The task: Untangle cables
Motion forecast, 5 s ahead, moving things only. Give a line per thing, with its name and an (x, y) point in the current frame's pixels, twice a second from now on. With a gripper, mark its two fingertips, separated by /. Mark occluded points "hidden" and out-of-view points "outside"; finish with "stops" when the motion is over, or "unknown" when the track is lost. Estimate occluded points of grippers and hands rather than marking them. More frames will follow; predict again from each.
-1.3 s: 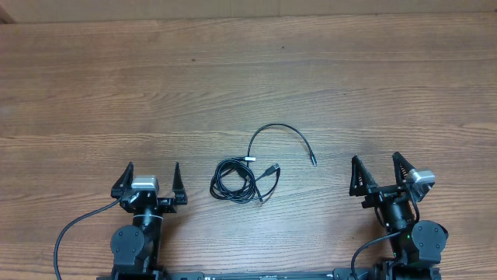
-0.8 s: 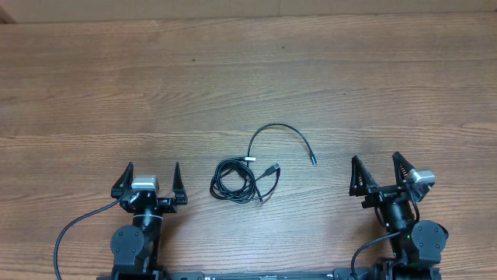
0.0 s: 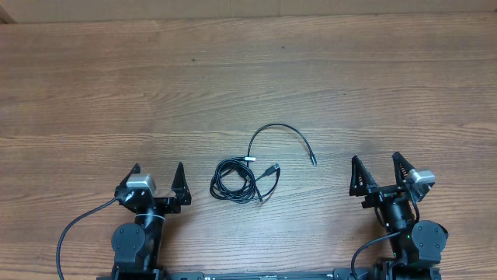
robot's left gripper: (140, 165)/(180, 164) (143, 166)/(182, 165) (169, 172)/(204, 180) (164, 173)/(200, 182) (163, 174)/(200, 182) (155, 162)/(195, 163) (183, 165)/(215, 161) (184, 185)/(210, 173) (188, 202)/(221, 179) (205, 209)/(232, 183) (227, 196)/(228, 195)

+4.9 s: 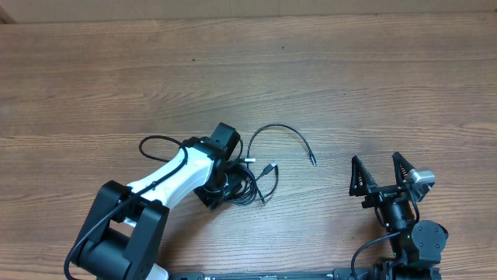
black cable bundle: (249, 173) (241, 166) (232, 159) (228, 156) (237, 161) (242, 164) (250, 170) (258, 175) (266, 181) (263, 178) (260, 178)
robot's left gripper: (222, 202)/(231, 194) (209, 182)/(209, 182) (204, 148)/(204, 148) (198, 151)/(198, 151) (210, 156)/(210, 156) (217, 158)/(218, 158) (228, 162)/(228, 162) (238, 168)/(238, 168) (242, 170)/(242, 170) (238, 165)/(238, 165) (239, 167)/(239, 167)
robot's right gripper: (356, 158)/(393, 153) (356, 158)/(393, 153) (356, 158)/(393, 153) (356, 158)/(393, 153) (327, 184)/(341, 172) (320, 203)/(321, 192) (324, 199)/(324, 188) (330, 185)/(327, 175) (333, 137)/(333, 133) (323, 126)/(332, 134) (267, 179)/(280, 162)

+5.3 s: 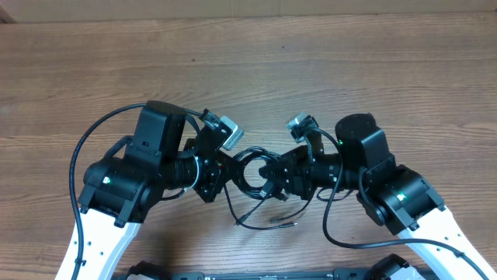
black cable bundle: (260, 180) (260, 179) (256, 175) (233, 166) (201, 160) (213, 166) (221, 166) stops
robot's left gripper: (242, 168)/(242, 169) (231, 159)/(231, 159) (228, 152)/(228, 152) (190, 149)/(190, 149) (187, 146)/(187, 146) (181, 162)/(205, 138) (170, 191)/(193, 167) (189, 225)/(203, 186) (199, 221)/(202, 182) (202, 204)/(204, 173) (203, 198)/(205, 176)
robot's right gripper: (262, 171)/(266, 166) (262, 168)/(264, 166) (264, 169)/(265, 168) (267, 168)/(269, 167) (270, 168)/(282, 165) (263, 170)/(289, 182) (262, 173)/(291, 188) (266, 177)/(296, 192) stops

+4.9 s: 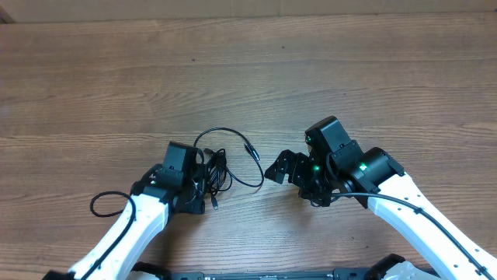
black cable bundle: (221, 166) (226, 165) (236, 148) (245, 152) (238, 159) (232, 165) (225, 166) (222, 158) (221, 157) (226, 169) (230, 176)
robot's left gripper: (201, 200)/(204, 174) (208, 181)/(208, 180) (219, 153)/(219, 153) (232, 154)/(232, 154) (231, 161)/(231, 161) (214, 167)/(214, 166) (198, 166)/(198, 165) (201, 129)/(201, 129) (210, 142)/(210, 142) (222, 153)/(222, 153) (226, 157)/(226, 157)
robot's right gripper: (268, 176)/(298, 191) (268, 176)/(299, 192) (265, 175)/(293, 188) (242, 181)/(261, 186) (254, 189)/(254, 189) (233, 189)/(233, 189) (234, 178)/(234, 178) (248, 185)/(251, 185) (232, 172)/(249, 175) (229, 170)/(246, 168) (243, 173)/(244, 173)

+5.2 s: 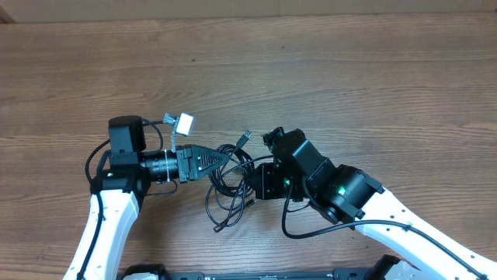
black cable bundle: (231, 178) (233, 179) (234, 179) (235, 179) (232, 183) (228, 194) (224, 194) (223, 195) (218, 188) (212, 180) (211, 183)
robot's left gripper: (227, 157)/(227, 157) (221, 155)/(221, 155) (226, 159)/(226, 159) (227, 160)/(227, 160) (220, 160)/(220, 160) (206, 185)/(206, 184) (204, 185)/(204, 185) (204, 179)/(204, 179) (206, 170)/(206, 170) (190, 161)/(190, 161) (191, 161)/(191, 160)
robot's right gripper: (250, 180)/(250, 180) (265, 188)/(288, 194) (259, 178)/(284, 187) (269, 188)/(275, 190) (274, 196)/(291, 202) (244, 184)/(260, 192) (228, 200)/(244, 211) (226, 206)/(242, 219) (241, 216)/(243, 217) (271, 213)/(278, 217) (245, 198)/(269, 209)

